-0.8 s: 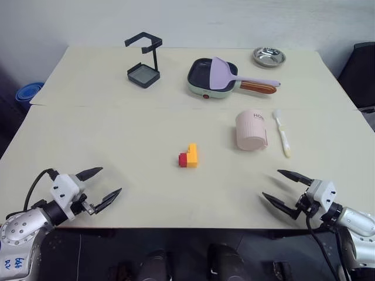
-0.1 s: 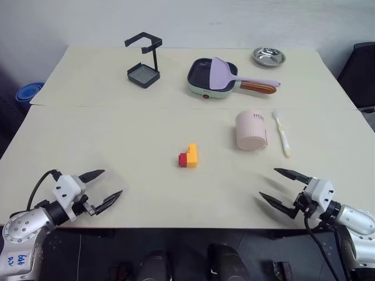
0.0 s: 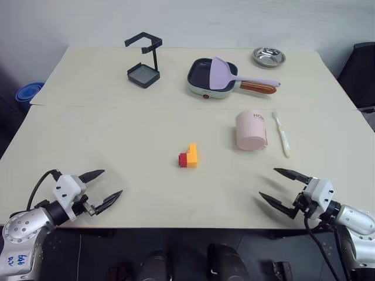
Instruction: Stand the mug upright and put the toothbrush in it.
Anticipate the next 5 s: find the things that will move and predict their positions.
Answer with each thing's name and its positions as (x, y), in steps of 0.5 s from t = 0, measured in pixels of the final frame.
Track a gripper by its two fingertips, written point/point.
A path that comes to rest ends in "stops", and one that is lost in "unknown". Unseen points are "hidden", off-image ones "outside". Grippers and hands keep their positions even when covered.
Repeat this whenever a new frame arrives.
yellow and red toy block: (189, 156) (193, 156) (192, 154) (122, 151) (91, 156) (75, 164) (68, 168) (73, 164) (67, 167) stops
pink mug: (251, 130) (255, 131) (255, 131) (254, 131) (254, 131) (255, 131) (252, 130) (251, 129) (251, 128) (227, 134) (202, 141)
white and yellow toothbrush: (282, 133) (286, 135) (286, 135) (285, 135) (285, 135) (286, 136) (283, 134) (290, 134) (285, 132) stops
left gripper: (105, 170)/(123, 190) (156, 144)/(169, 166) (184, 149)/(192, 164) (118, 152)/(129, 159) (105, 154)/(117, 168) (109, 156)/(123, 181) (141, 150)/(152, 177) (150, 152)/(161, 177) (148, 153)/(161, 177) (143, 152)/(157, 176) (138, 151)/(153, 174)
right gripper: (274, 169)/(259, 192) (262, 161)/(249, 190) (257, 157)/(243, 188) (243, 158)/(233, 190) (268, 162)/(255, 189) (302, 166)/(286, 187) (316, 141)/(296, 155) (274, 131)/(272, 132) (268, 126)/(265, 129) (243, 128)/(240, 131) (218, 130)/(215, 133)

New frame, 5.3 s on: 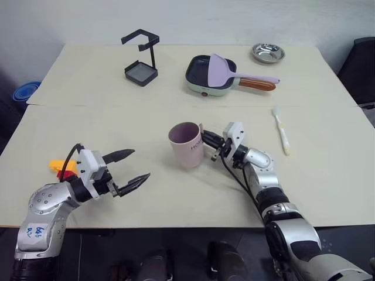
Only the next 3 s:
pink mug: (187, 145) (196, 154) (196, 155) (195, 155) (193, 155) stops
white and yellow toothbrush: (282, 131) (285, 133) (284, 134) (282, 132) (277, 122) (260, 111) (209, 104)
left gripper: (135, 150)/(151, 173) (134, 153)/(149, 176) (137, 152)/(149, 175) (144, 147)/(157, 170) (147, 141)/(161, 167) (148, 134)/(163, 162) (137, 141)/(152, 165)
right gripper: (203, 131)/(200, 135) (230, 128)/(219, 150) (338, 169)/(313, 184) (308, 124)/(288, 133) (287, 122)/(274, 128) (264, 119)/(258, 122) (212, 118)/(206, 124)

